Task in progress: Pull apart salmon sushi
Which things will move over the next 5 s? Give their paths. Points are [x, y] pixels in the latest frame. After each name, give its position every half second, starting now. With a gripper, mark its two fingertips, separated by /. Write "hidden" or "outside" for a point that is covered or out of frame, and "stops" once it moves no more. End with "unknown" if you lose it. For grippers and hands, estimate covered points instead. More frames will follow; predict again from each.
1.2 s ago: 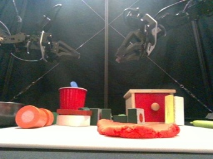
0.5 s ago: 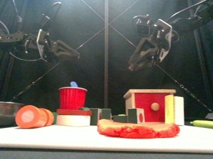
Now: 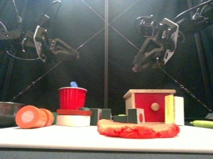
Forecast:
red toy salmon slice: [74, 112] [74, 112] [74, 112] [74, 112] [74, 112] [74, 112] [74, 112] [74, 112] [73, 112] [78, 91] [85, 57]
white wooden rice block: [74, 120] [74, 120] [74, 120] [74, 120] [74, 120] [74, 120] [73, 120] [73, 120] [73, 120] [76, 98] [82, 63]
robot's left gripper: [73, 52]/[73, 47] [70, 51]/[67, 44] [65, 55]/[61, 48] [54, 58]/[50, 51] [51, 58]/[47, 51] [50, 59]/[46, 52] [50, 59]/[46, 53] [50, 60]/[45, 53] [50, 60]/[45, 53] [52, 58]/[47, 51] [58, 47]/[54, 37]
robot's right gripper: [137, 56]/[136, 67] [141, 67]/[139, 77] [120, 72]/[120, 83] [87, 75]/[92, 87] [70, 79]/[79, 89] [66, 90]/[77, 97] [75, 101]/[85, 105] [75, 100]/[83, 103] [76, 100]/[83, 103] [74, 80]/[80, 84] [84, 38]/[87, 47]

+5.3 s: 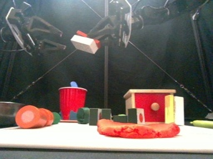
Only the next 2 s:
red toy salmon slice: [89, 39] [96, 40] [99, 36] [99, 37] [100, 38]
white wooden rice block: [85, 44] [91, 45] [94, 42] [95, 43] [96, 44]
robot's left gripper: [61, 45]/[56, 31] [72, 44]/[70, 30] [85, 43]/[83, 29] [87, 42]/[85, 29] [87, 42]/[85, 31]
robot's right gripper: [93, 33]/[95, 43] [100, 34]/[101, 44] [104, 31]/[103, 40] [104, 31]/[104, 41] [107, 31]/[106, 41]

